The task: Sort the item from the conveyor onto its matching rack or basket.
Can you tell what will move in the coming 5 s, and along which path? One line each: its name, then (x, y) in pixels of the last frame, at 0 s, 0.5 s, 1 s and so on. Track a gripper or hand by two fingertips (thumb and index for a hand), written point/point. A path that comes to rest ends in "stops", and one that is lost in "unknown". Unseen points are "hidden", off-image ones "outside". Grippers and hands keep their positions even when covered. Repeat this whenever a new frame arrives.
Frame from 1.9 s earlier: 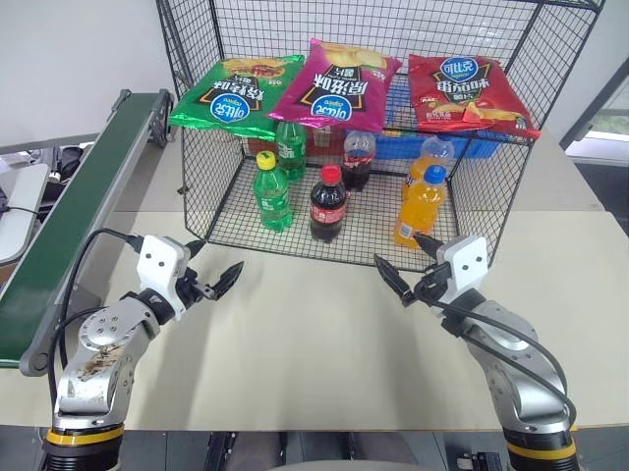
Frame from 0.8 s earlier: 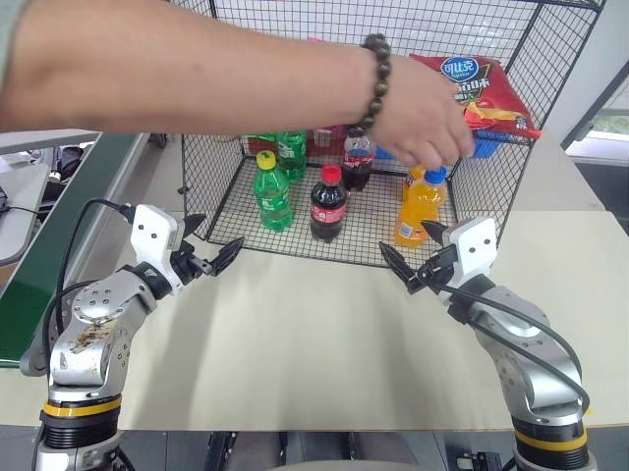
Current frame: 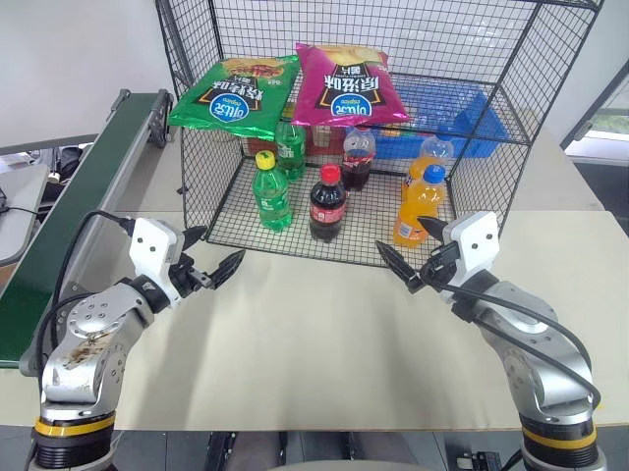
red chip bag: hidden (123, 83) (128, 114) (120, 142) (104, 172) (90, 206) (51, 224) (51, 207) (85, 169) (180, 146) (246, 149)
left gripper: (207, 227)/(246, 249) (162, 239)/(206, 257) (137, 250)/(184, 264) (90, 247)/(133, 238) (71, 235)/(90, 226) (83, 238)/(90, 230) (38, 224)/(42, 218) (44, 204)/(48, 195) (82, 158)/(88, 146) (171, 125)/(178, 113) (244, 126)/(251, 113)
right gripper: (374, 240)/(417, 217) (351, 225)/(389, 193) (342, 222)/(376, 183) (324, 211)/(352, 163) (317, 207)/(343, 155) (316, 204)/(342, 150) (317, 201)/(346, 148) (319, 200)/(348, 147) (323, 201)/(350, 146) (310, 207)/(337, 153) (300, 194)/(333, 138)
human hand: outside (92, 77)/(101, 93) (56, 103)/(74, 110) outside outside outside outside outside outside outside outside

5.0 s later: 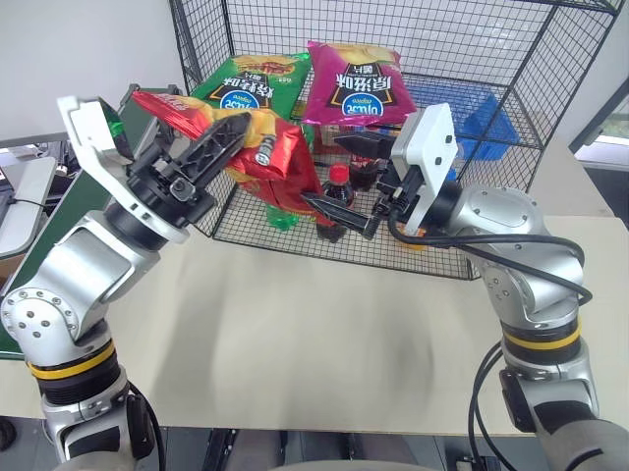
red chip bag: (246, 149) (278, 145) (300, 116) (300, 142) (305, 148) (330, 129) (356, 111) (400, 92) (412, 128) (454, 112) (461, 97)
pink chip bag: (359, 86) (359, 86) (361, 86) (362, 86) (363, 86) (364, 86) (364, 85) (360, 74) (363, 78) (359, 76) (358, 69)
left gripper: (244, 126)/(251, 113) (275, 123)/(282, 111) (289, 80)/(295, 67) (298, 125)/(306, 113) (296, 146)/(304, 138) (276, 174)/(285, 168) (256, 203)/(265, 198) (265, 176)/(283, 211) (284, 147)/(305, 203) (293, 142)/(313, 200) (298, 140)/(320, 198)
right gripper: (300, 194)/(333, 138) (307, 187)/(341, 131) (336, 202)/(377, 161) (327, 190)/(362, 132) (322, 182)/(347, 132) (351, 158)/(368, 126) (380, 134)/(390, 120) (439, 111)/(444, 99) (439, 127)/(443, 118) (486, 108)/(491, 99) (484, 87)/(489, 78)

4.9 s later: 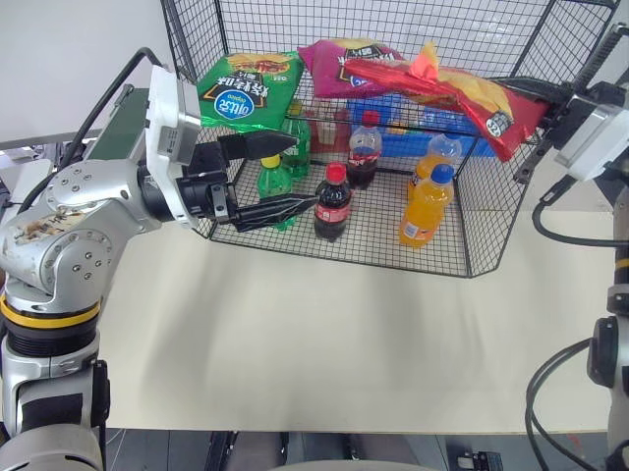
red chip bag: (458, 98) (472, 95) (488, 72) (475, 88) (461, 110) (458, 107) (464, 107) (464, 107) (466, 104) (470, 98) (474, 89)
pink chip bag: (358, 69) (358, 69) (361, 63) (357, 74) (354, 82) (351, 81) (354, 81) (358, 81) stops
left gripper: (298, 140)/(319, 198) (299, 139)/(320, 198) (300, 137)/(320, 197) (300, 137)/(320, 197) (300, 138)/(321, 198) (301, 143)/(322, 203) (286, 139)/(307, 198) (292, 142)/(312, 201) stops
right gripper: (481, 87)/(486, 79) (496, 86)/(501, 77) (517, 67)/(522, 59) (503, 83)/(508, 74) (478, 109)/(480, 102) (454, 136)/(476, 90) (459, 154)/(488, 83) (394, 139)/(425, 58) (369, 127)/(401, 44) (395, 121)/(429, 52) (416, 104)/(431, 73)

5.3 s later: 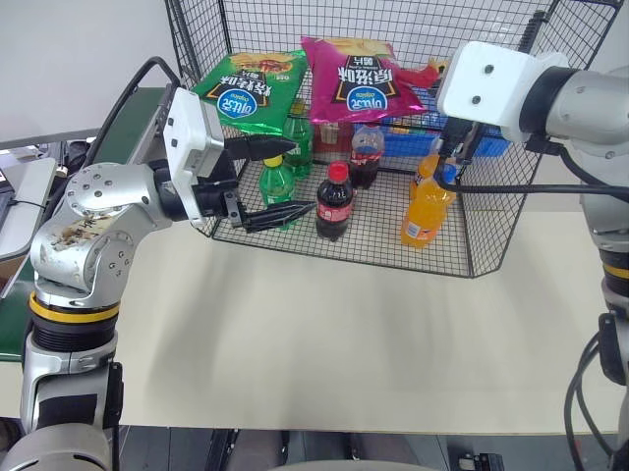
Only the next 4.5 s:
red chip bag: (477, 83) (442, 89) (469, 95) (466, 101) (466, 98) stops
pink chip bag: (360, 81) (347, 79) (341, 79) (341, 79) (348, 79) (347, 79) (347, 80) (336, 79) stops
left gripper: (298, 144)/(317, 204) (306, 148)/(322, 208) (308, 149)/(325, 208) (309, 152)/(327, 211) (311, 153)/(327, 212) (311, 155)/(328, 213) (313, 155)/(329, 213) (316, 153)/(332, 211) stops
right gripper: (429, 93)/(432, 85) (407, 105)/(411, 99) (455, 121)/(458, 115) (437, 138)/(459, 86) (423, 138)/(446, 78) (449, 118)/(452, 107) (461, 132)/(459, 120) (487, 122)/(483, 110) (475, 131)/(480, 102) (471, 146)/(490, 93)

